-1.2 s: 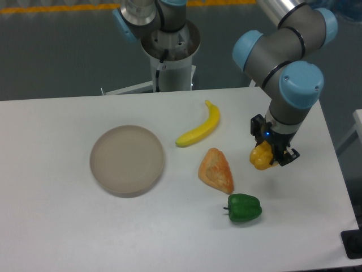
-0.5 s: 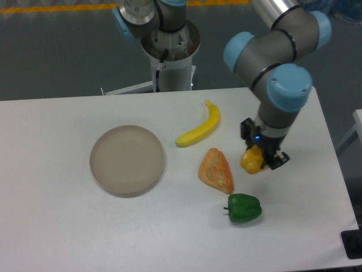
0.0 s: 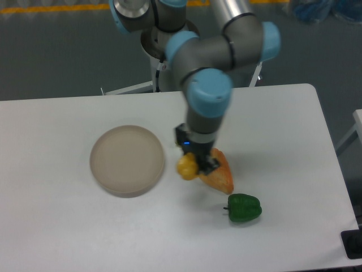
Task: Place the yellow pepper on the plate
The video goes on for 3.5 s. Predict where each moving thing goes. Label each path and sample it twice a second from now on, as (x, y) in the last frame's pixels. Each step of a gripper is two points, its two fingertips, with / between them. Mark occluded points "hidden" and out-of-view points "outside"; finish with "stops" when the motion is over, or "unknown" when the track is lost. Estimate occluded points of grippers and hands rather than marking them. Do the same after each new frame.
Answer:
yellow pepper: (190, 165) (134, 156) (122, 158) stops
gripper: (199, 165)/(197, 163) (137, 155)/(135, 153) (125, 159)/(120, 151) (130, 166)/(115, 142) (185, 165)/(164, 144) (246, 165)/(222, 143) (260, 168)/(240, 143) (263, 167)/(242, 143)

